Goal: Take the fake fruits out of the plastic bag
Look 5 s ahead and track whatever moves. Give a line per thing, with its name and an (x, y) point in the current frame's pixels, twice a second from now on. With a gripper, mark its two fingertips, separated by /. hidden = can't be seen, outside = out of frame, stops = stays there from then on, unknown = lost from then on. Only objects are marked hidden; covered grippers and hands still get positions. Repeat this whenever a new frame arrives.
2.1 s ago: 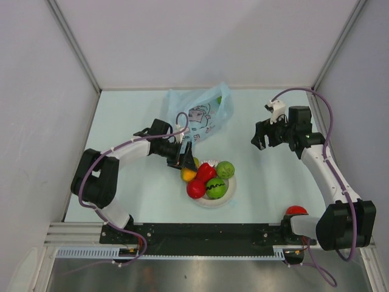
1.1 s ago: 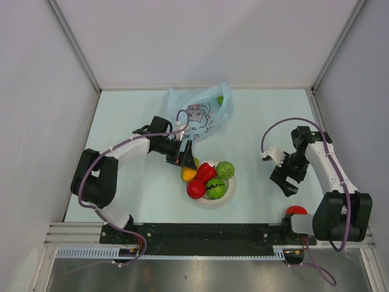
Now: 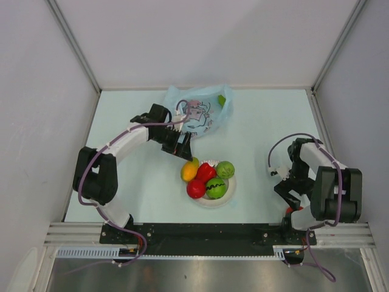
round orange-red fruit: (297, 215) (294, 203) (283, 182) (246, 176) (211, 170) (208, 171) (204, 171) (199, 170) stops
robot's left gripper: (179, 155)/(192, 160) (178, 153)/(191, 158) (177, 147)/(190, 153) (176, 139)/(189, 146) (165, 131)/(180, 138) (155, 137)/(171, 142) (155, 137)/(170, 142) (158, 148)/(172, 151) (159, 147)/(173, 151) (158, 134)/(172, 141) (169, 138)/(181, 146)
robot's right gripper: (297, 213)/(311, 202) (303, 217)/(309, 213) (287, 184)/(294, 177) (252, 181)/(252, 168) (218, 175)/(217, 163) (212, 176)/(210, 165) (210, 176)/(208, 163) (210, 177)/(208, 161) (212, 175)/(210, 159) (216, 117)/(223, 109) (203, 114)/(206, 113)

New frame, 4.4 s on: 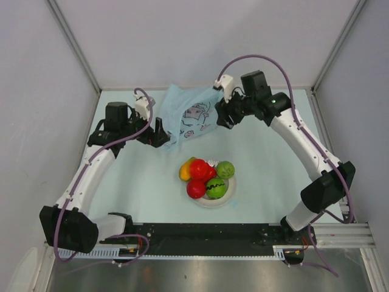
light blue plastic bag: (194, 113) (195, 112) (198, 113) (211, 116) (213, 115) (210, 114) (207, 112) (206, 109) (206, 108) (204, 109) (204, 111)
green starfruit: hidden hidden hidden (229, 106) hidden hidden hidden hidden hidden (215, 98) (215, 98)
robot's left gripper: (154, 131)/(170, 138) (168, 137)/(182, 146) (176, 141)/(176, 141) (184, 136)/(184, 136) (192, 114)/(192, 114) (191, 111)/(191, 111) (196, 101)/(196, 101) (197, 104)/(197, 104) (195, 104)/(195, 104) (198, 99)/(198, 99) (198, 104)/(198, 104)
robot's right gripper: (217, 124)/(223, 114) (206, 114)/(208, 113) (221, 124)/(224, 123) (229, 121)/(233, 119) (220, 112)/(224, 110) (229, 126)/(233, 122) (225, 112)/(235, 105) (214, 102)/(225, 92) (231, 110)/(232, 109) (226, 102)/(228, 100) (223, 112)/(229, 108)

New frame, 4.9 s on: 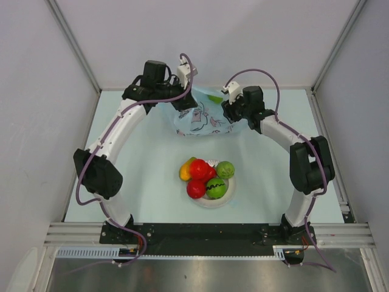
light blue plastic bag: (204, 112) (206, 110) (208, 108) (211, 113) (213, 132) (227, 131) (267, 129) (268, 138) (266, 150) stops
green starfruit: (215, 99) (214, 98) (214, 98) (214, 104) (213, 121) (232, 128) (289, 145) (283, 153) (280, 158) hidden (279, 158)
robot's left gripper: (198, 105)/(198, 105) (199, 102)/(199, 102) (201, 96)/(201, 96) (214, 92)/(214, 92) (222, 104)/(222, 104) (223, 100)/(223, 100) (236, 86)/(236, 86) (250, 110)/(250, 110) (245, 111)/(245, 111) (243, 114)/(243, 114) (241, 122)/(241, 122)
robot's right gripper: (224, 114)/(231, 109) (217, 108)/(218, 107) (237, 103)/(237, 103) (289, 94)/(289, 94) (273, 121)/(295, 111) (275, 120)/(275, 119) (307, 111)/(307, 111) (296, 118)/(321, 111) (266, 113)/(271, 109) (251, 143)/(251, 143) (280, 153)/(283, 152)

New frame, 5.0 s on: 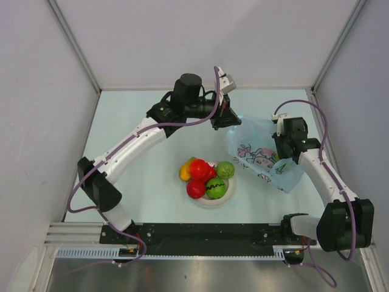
light blue plastic bag: (265, 151) (266, 147) (266, 147) (265, 149) (264, 148) (263, 146) (263, 138) (263, 129) (252, 131) (242, 142) (240, 143)
green starfruit: (279, 158) (281, 158) hidden hidden hidden hidden hidden (267, 121) (260, 127) (245, 146) (241, 149)
robot's left gripper: (241, 122)/(241, 122) (244, 125)/(244, 125) (244, 128)/(244, 128) (246, 124)/(246, 124) (247, 120)/(247, 120) (249, 120)/(249, 120) (249, 124)/(249, 124) (248, 126)/(248, 126) (229, 127)/(229, 127) stops
robot's right gripper: (280, 153)/(283, 152) (278, 157)/(297, 155) (279, 156)/(286, 155) (272, 142)/(272, 142) (260, 147)/(261, 147) (265, 141)/(280, 135) (275, 130)/(290, 123) (272, 124)/(272, 124) (261, 141)/(262, 140) (244, 142)/(252, 136) (235, 146)/(245, 136)

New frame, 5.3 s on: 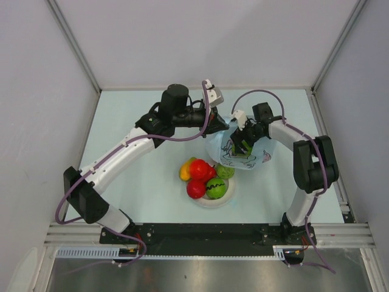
yellow-orange mango: (188, 169) (188, 169) (188, 169) (188, 169) (188, 169) (188, 169) (188, 169) (187, 169) (183, 167) (181, 164) (179, 161)
round orange-red fruit: (199, 169) (199, 169) (199, 169) (199, 169) (199, 169) (199, 169) (199, 169) (198, 169) (192, 170) (171, 174) (150, 178)
light blue plastic bag: (240, 143) (240, 142) (237, 137) (209, 126) (203, 128) (203, 131) (203, 133) stops
green starfruit: (243, 148) (243, 143) (246, 132) (225, 163) (218, 182) (217, 186) (216, 184) (215, 182) (213, 179) stops
robot's left gripper: (229, 126)/(229, 126) (228, 124)/(228, 124) (217, 108)/(217, 108) (175, 84)/(175, 84) (170, 105)/(177, 108) (162, 108)/(170, 112) (160, 110)/(168, 114) (160, 112)/(169, 115) (161, 111)/(169, 115) (159, 118)/(167, 122) (135, 137)/(151, 140)
robot's right gripper: (236, 152)/(245, 140) (240, 148)/(245, 141) (245, 138)/(251, 128) (222, 171)/(223, 157) (217, 184)/(214, 171) (215, 186)/(209, 175) (217, 186)/(210, 175) (218, 186)/(209, 172) (218, 184)/(209, 169) (221, 184)/(212, 168) (220, 161)/(222, 141)

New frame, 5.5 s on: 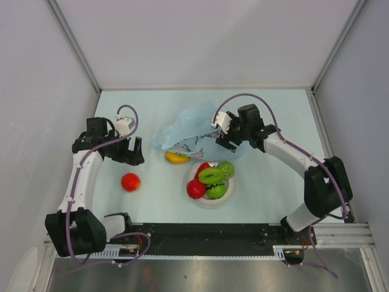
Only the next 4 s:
yellow-orange mango: (177, 158) (178, 156) (178, 157) (178, 157) (181, 154) (184, 158) (187, 163) (190, 166) (190, 167)
light blue plastic bag: (199, 134) (233, 108) stops
robot's left gripper: (126, 155)/(144, 160) (161, 150)/(171, 163) (174, 142)/(177, 157) (175, 153)/(176, 160) (176, 154)/(182, 156) (180, 167)/(186, 165) (184, 166)/(190, 165) (182, 169)/(191, 166) (180, 171)/(192, 169)
robot's right gripper: (223, 144)/(229, 127) (254, 99)/(268, 92) (241, 104)/(256, 96) (253, 104)/(269, 97) (254, 111)/(270, 104) (255, 118)/(271, 111) (255, 120)/(271, 113) stops

